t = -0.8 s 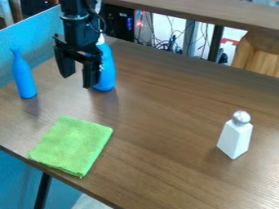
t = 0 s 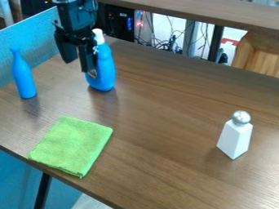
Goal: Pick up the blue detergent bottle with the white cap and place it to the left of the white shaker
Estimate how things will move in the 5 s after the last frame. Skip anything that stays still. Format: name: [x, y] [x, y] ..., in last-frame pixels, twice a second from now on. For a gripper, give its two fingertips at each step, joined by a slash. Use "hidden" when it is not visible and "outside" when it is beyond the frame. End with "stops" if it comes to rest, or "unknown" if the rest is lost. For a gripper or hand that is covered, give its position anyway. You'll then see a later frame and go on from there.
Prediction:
blue detergent bottle with white cap: [100, 64] [100, 64] [100, 64] [100, 64] [100, 64] [103, 63] [116, 58] [128, 54] [151, 65] [177, 101] [188, 128]
black robot gripper: [70, 61]/[88, 71] [67, 45]/[83, 54] [67, 41]/[82, 50] [67, 39]/[80, 47] [74, 38]/[87, 46] [83, 37]/[97, 45] [97, 34]/[109, 40] [111, 32]/[122, 36] [134, 43]/[145, 47] [161, 76]/[173, 82] [175, 100]/[189, 109]

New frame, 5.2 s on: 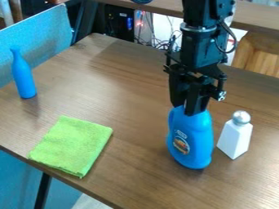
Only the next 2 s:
black robot gripper: [179, 105]/[193, 114] [176, 109]/[196, 122] [173, 112]/[199, 130] [186, 74]/[214, 92] [214, 72]/[241, 88]

